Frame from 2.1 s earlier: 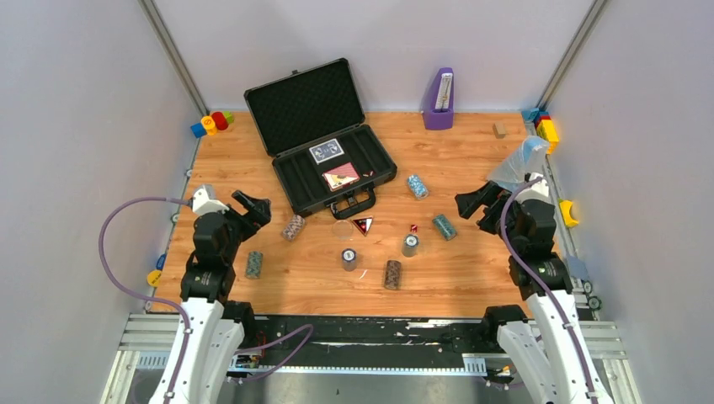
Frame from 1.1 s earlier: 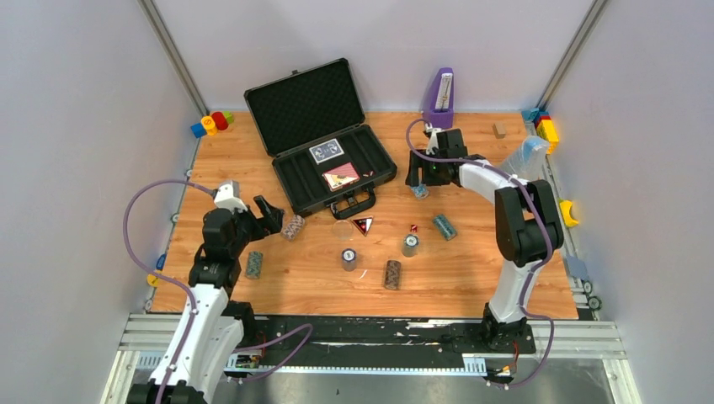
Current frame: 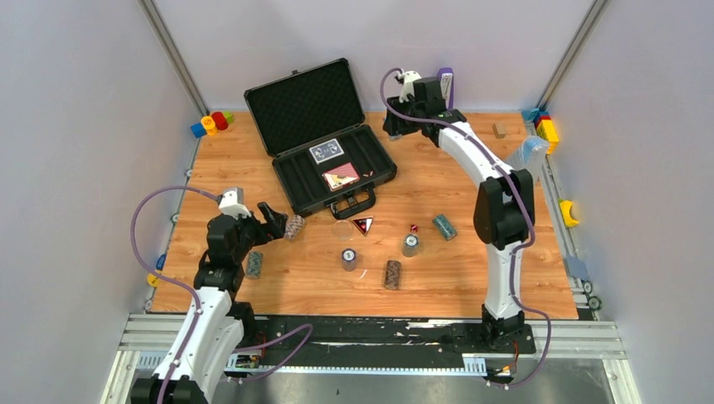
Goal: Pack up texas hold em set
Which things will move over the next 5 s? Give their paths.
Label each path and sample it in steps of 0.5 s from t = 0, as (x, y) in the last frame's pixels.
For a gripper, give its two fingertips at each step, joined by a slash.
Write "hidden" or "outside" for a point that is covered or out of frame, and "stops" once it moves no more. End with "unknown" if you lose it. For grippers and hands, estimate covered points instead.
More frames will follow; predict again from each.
light blue chip stack: (394, 131) (376, 141) (368, 143) (367, 141) stops
red and white chip stack: (293, 228) (293, 228) (293, 228) (293, 228) (293, 228) (293, 228) (293, 228) (292, 228) (291, 224) (290, 216) (289, 208)
robot's left gripper: (260, 221)/(285, 215) (261, 222)/(286, 216) (260, 224)/(285, 217) (263, 226)/(288, 220) (263, 227)/(288, 220) (265, 228)/(289, 221) (275, 222)/(299, 219) (281, 224)/(301, 221) (292, 223)/(302, 222) (289, 227)/(299, 226) (285, 214)/(295, 210)
robot's right gripper: (386, 128)/(397, 125) (365, 134)/(377, 130) (367, 135)/(378, 131) (378, 149)/(378, 149) (373, 146)/(374, 146) (372, 147)/(375, 147) (374, 133)/(385, 130) (394, 109)/(409, 105) (402, 109)/(418, 104) (403, 105)/(419, 101) (404, 103)/(420, 99)

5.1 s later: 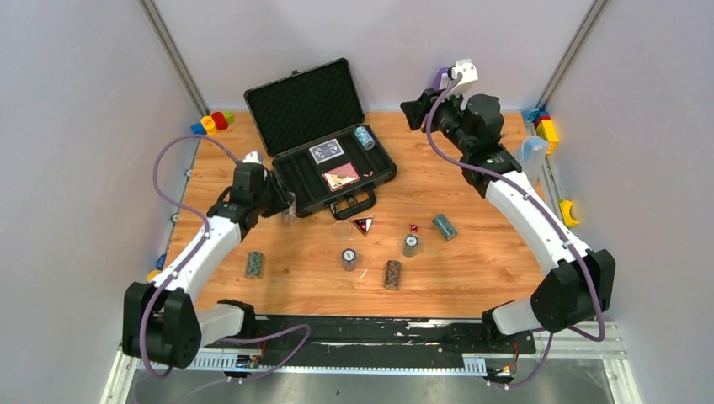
red and white chip stack: (289, 206) (284, 180) (285, 165) (287, 164) (287, 164) (287, 164) (287, 165) (287, 168) (289, 171) stops
robot's left gripper: (282, 203)/(292, 198) (276, 175)/(284, 168) (277, 161)/(284, 154) (276, 164)/(292, 147) (275, 148)/(281, 143) (282, 146)/(282, 146) (281, 151)/(281, 151) (280, 156)/(280, 156) (277, 162)/(280, 160) (277, 165)/(297, 156) (283, 177)/(298, 170)

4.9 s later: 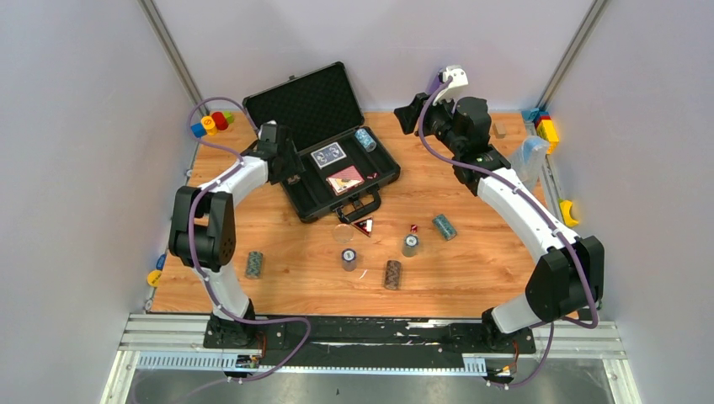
robot's left gripper: (283, 177)/(300, 170) (287, 175)/(293, 172) (290, 181)/(296, 177) (286, 175)/(297, 169) (302, 191)/(302, 191) (301, 190)/(301, 190) (292, 184)/(292, 184) (261, 190)/(291, 183) (262, 220)/(291, 212) (275, 226)/(302, 221) (276, 224)/(303, 220)
robot's right gripper: (398, 109)/(414, 106) (398, 109)/(414, 106) (398, 109)/(414, 106) (398, 109)/(414, 106) (398, 109)/(415, 105) (398, 109)/(415, 105) (398, 109)/(415, 106) (409, 151)/(435, 147) (416, 209)/(446, 209) (413, 224)/(439, 224) (424, 221)/(451, 221)

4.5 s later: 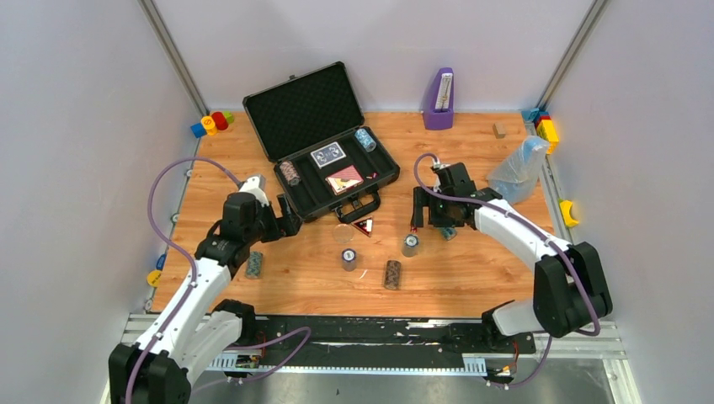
teal chip stack: (444, 227) (445, 227) (445, 228) (444, 219) (442, 209) (398, 190) (343, 170) (316, 165) (306, 163) stops
robot's left gripper: (274, 226)/(301, 220) (276, 224)/(303, 221) (276, 227)/(302, 224) (276, 227)/(302, 224) (275, 226)/(301, 223) (275, 227)/(301, 224) (261, 226)/(289, 219) (244, 230)/(270, 217) (244, 230)/(271, 217) (245, 231)/(272, 218) (265, 226)/(292, 221)
robot's right gripper: (413, 223)/(440, 223) (422, 223)/(449, 222) (432, 225)/(458, 226) (438, 229)/(452, 230) (436, 207)/(450, 208) (407, 184)/(419, 183) (344, 171)/(354, 169) (316, 165)/(326, 163) (306, 163)/(317, 159) (312, 161)/(332, 155) (374, 184)/(401, 177)

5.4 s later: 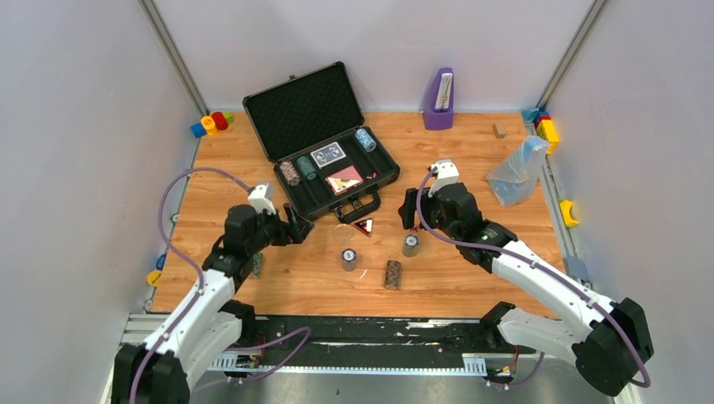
grey chip stack: (411, 246) (411, 246) (411, 246) (411, 246) (411, 246) hidden hidden hidden (385, 230) stops
robot's left gripper: (290, 224)/(313, 224) (307, 201)/(329, 198) (320, 189)/(320, 189) (312, 179)/(312, 179) (311, 179)/(311, 179) (306, 173)/(326, 172) (294, 198)/(315, 198) (285, 204)/(308, 205) stops
robot's right gripper: (400, 210)/(427, 205) (407, 208)/(435, 205) (406, 208)/(434, 205) (405, 209)/(432, 206) (401, 224)/(432, 221) (404, 244)/(430, 243) (403, 245)/(418, 244) (390, 233)/(402, 230) (371, 226)/(399, 220) (374, 232)/(399, 225) (379, 231)/(390, 227)

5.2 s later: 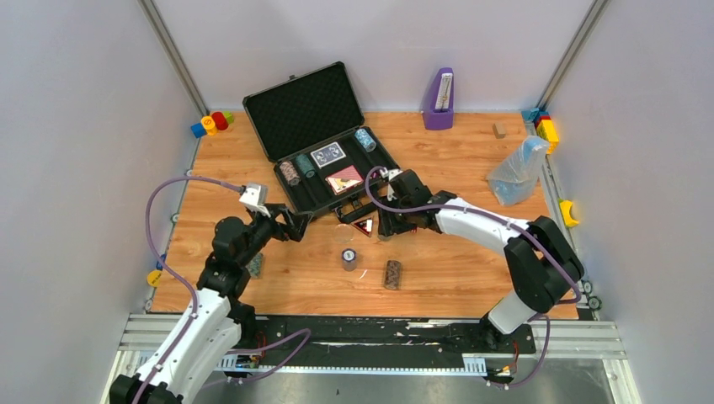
grey chip stack: (385, 230) (366, 220) (355, 225) (350, 226) (345, 222) (338, 209) hidden hidden hidden (302, 194) (301, 193)
robot's left gripper: (286, 205)/(311, 212) (325, 197)/(343, 216) (345, 199)/(358, 224) (352, 212)/(361, 236) (360, 221)/(362, 228) (336, 210)/(346, 215) (303, 201)/(316, 198) (293, 193)/(305, 187) (294, 194)/(305, 189) (285, 192)/(311, 179) (257, 212)/(285, 197)
robot's right gripper: (381, 231)/(392, 228) (367, 220)/(377, 216) (356, 223)/(364, 219) (354, 223)/(361, 220) (353, 222)/(364, 217) (371, 203)/(397, 195) (376, 203)/(403, 196) (376, 206)/(403, 199) (376, 206)/(403, 198) (376, 206)/(403, 199) (369, 234)/(392, 224)

